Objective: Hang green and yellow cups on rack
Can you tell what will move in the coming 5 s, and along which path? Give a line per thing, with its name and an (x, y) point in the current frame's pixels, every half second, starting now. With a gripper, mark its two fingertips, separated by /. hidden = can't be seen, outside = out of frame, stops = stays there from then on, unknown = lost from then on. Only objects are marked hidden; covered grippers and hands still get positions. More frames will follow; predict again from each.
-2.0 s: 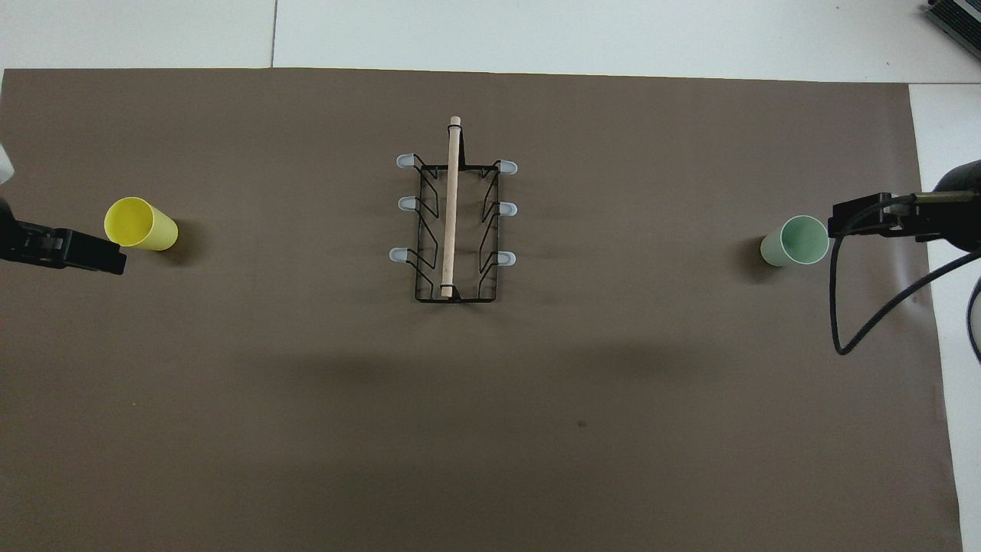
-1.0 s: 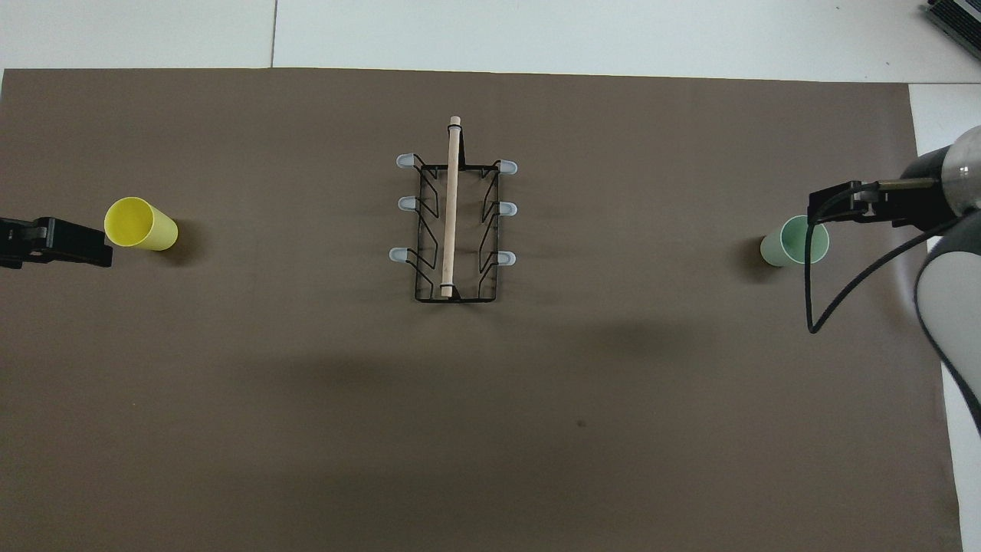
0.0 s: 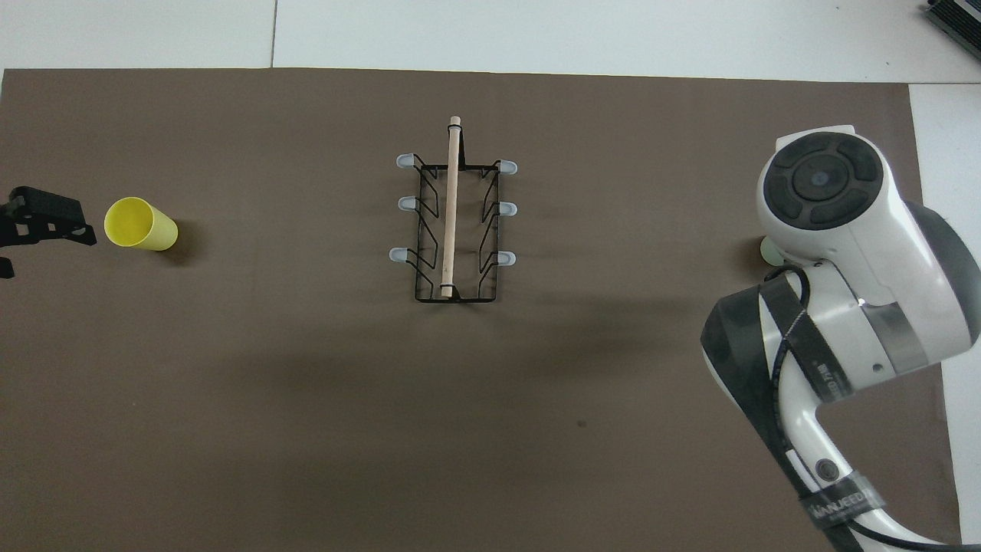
yellow cup: (141, 224) (141, 224) (141, 224) (141, 224) (141, 224) (141, 224) (143, 223) (152, 218) (159, 202) (140, 170) (163, 181)
robot's left gripper: (85, 235)/(7, 267) (87, 195)/(41, 249) (75, 161)/(68, 224) (67, 170)/(80, 224) (107, 204)/(123, 250) (126, 210)/(145, 253) (149, 207)/(174, 248) (154, 202)/(178, 244) (173, 190)/(190, 221) (137, 146)/(147, 187) (157, 148)/(149, 192)
robot's right gripper: (853, 220)/(799, 275) (866, 211)/(843, 280) (818, 212)/(819, 277) (794, 219)/(795, 278) (759, 220)/(764, 275) (753, 217)/(769, 268) (762, 224)/(781, 274) (772, 225)/(793, 272) (784, 224)/(806, 267) (788, 227)/(804, 258) (762, 224)/(769, 259)

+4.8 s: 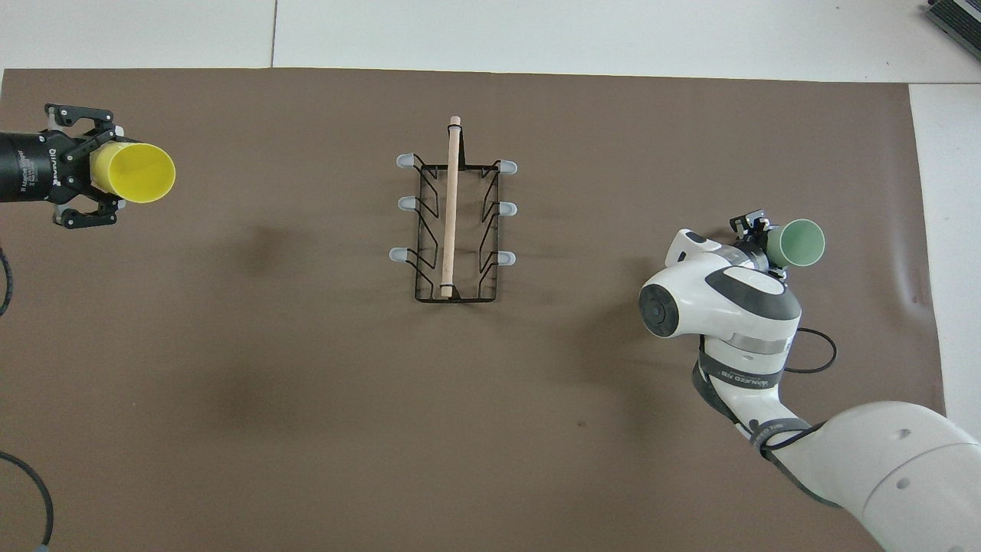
yellow cup: (132, 172) (213, 195) (290, 216) (335, 225) (365, 233) (381, 241) (395, 251) (411, 257) stops
green cup: (794, 244) hidden hidden (676, 213) (663, 196) (658, 200) (653, 208) (608, 226) (569, 235) (528, 246) (491, 256)
robot's left gripper: (138, 143)/(140, 187) (209, 169)/(184, 207) (307, 186)/(273, 211) (354, 193)/(317, 207) (383, 200)/(348, 210) (404, 211)/(369, 219) (410, 221)/(376, 228) (414, 224)/(358, 237) (374, 224)/(309, 225) (270, 224)/(200, 215) (169, 240)/(94, 226)
robot's right gripper: (776, 225)/(787, 258) (746, 228)/(746, 264) (706, 234)/(691, 271) (673, 186)/(647, 228) (651, 167)/(624, 210) (640, 164)/(613, 209) (639, 168)/(613, 216) (588, 188)/(562, 229) (563, 196)/(535, 235) (534, 206)/(507, 243) (485, 225)/(459, 260)

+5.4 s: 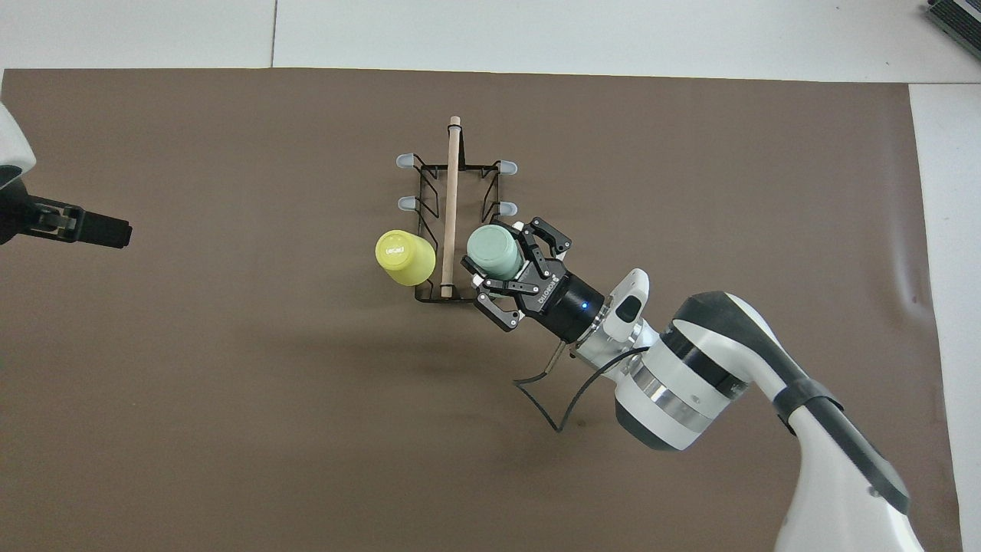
robot's left gripper: (120, 234)/(37, 218) (105, 244)/(23, 231) (104, 246)/(23, 234) stops
robot's right gripper: (488, 222)/(462, 256) (491, 228)/(466, 261) (487, 235)/(463, 267) (499, 233)/(464, 279) (506, 237)/(471, 281) (515, 244)/(480, 285) (537, 236)/(499, 277) (559, 231)/(518, 274) (616, 208)/(577, 256) (670, 174)/(638, 229) (697, 155)/(676, 219)

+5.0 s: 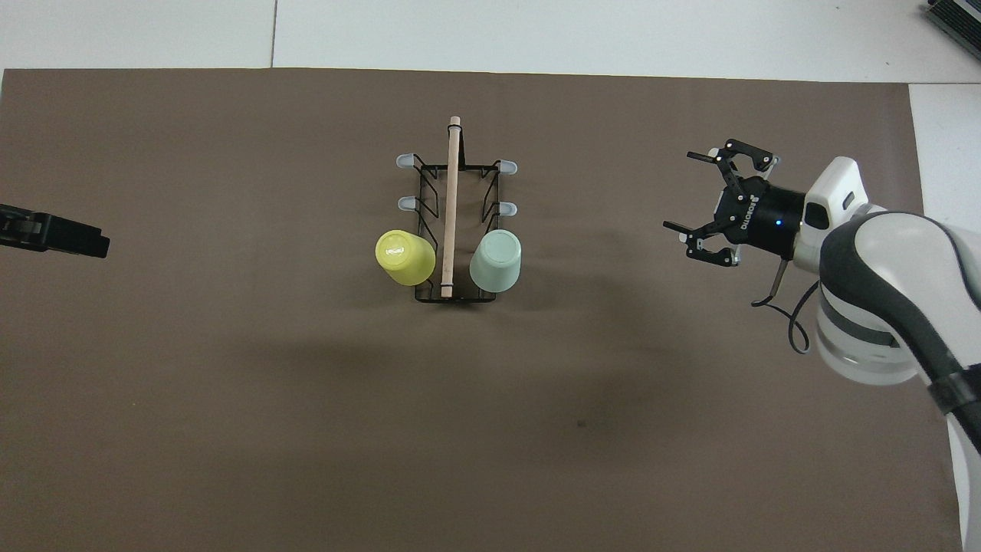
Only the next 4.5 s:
robot's right gripper: (692, 157)/(670, 220) (720, 161)/(701, 228) (765, 195)/(743, 259) (791, 219)/(752, 271) (805, 251)/(752, 281) (818, 259)/(758, 274) (861, 248)/(796, 253) (878, 235)/(803, 238) (907, 221)/(830, 222) (900, 221)/(824, 221)

